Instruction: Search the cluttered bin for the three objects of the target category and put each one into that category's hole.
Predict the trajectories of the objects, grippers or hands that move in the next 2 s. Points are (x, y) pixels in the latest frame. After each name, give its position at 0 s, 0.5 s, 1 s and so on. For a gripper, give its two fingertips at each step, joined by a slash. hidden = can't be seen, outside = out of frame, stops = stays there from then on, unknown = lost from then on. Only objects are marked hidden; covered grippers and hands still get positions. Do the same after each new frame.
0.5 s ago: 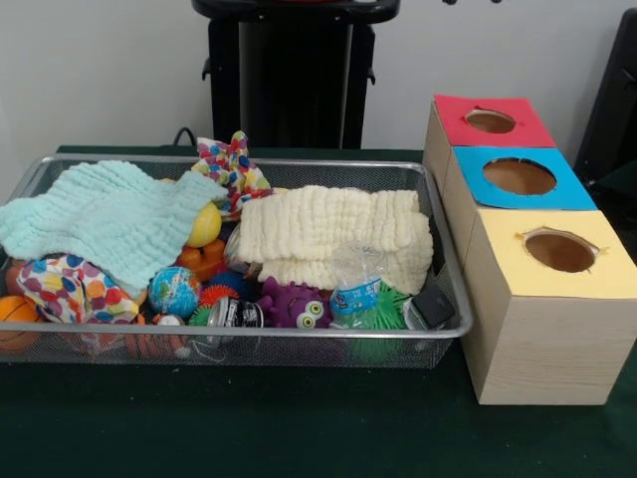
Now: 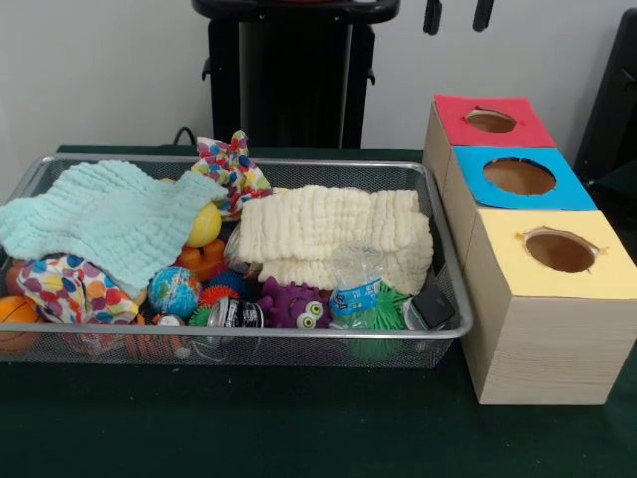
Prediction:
gripper: (467, 31)/(433, 34) (447, 71)/(412, 75) (426, 91)/(392, 95) (410, 96)/(375, 101) (386, 114)/(351, 120)

